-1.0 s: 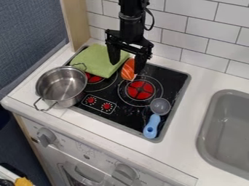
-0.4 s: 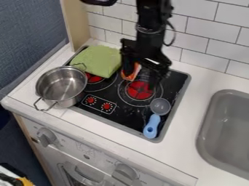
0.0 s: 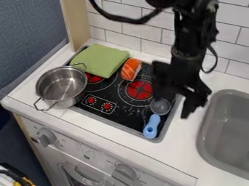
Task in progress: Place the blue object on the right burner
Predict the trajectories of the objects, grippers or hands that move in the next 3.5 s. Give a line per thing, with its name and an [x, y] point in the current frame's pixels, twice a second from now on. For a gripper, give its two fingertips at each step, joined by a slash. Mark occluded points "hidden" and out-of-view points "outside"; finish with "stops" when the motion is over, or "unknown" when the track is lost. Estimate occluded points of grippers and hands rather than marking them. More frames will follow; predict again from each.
scoop with blue handle: [156, 117] [156, 117] [160, 118] [157, 118] [154, 117] [156, 111] [151, 83] [148, 85]
black robot gripper: [156, 101]/[184, 118] [152, 115]/[183, 132] [151, 122]/[183, 139] [141, 116]/[171, 131] [144, 118]/[165, 129] [147, 117]/[162, 124] [141, 92]/[155, 97] [139, 94]/[153, 99]

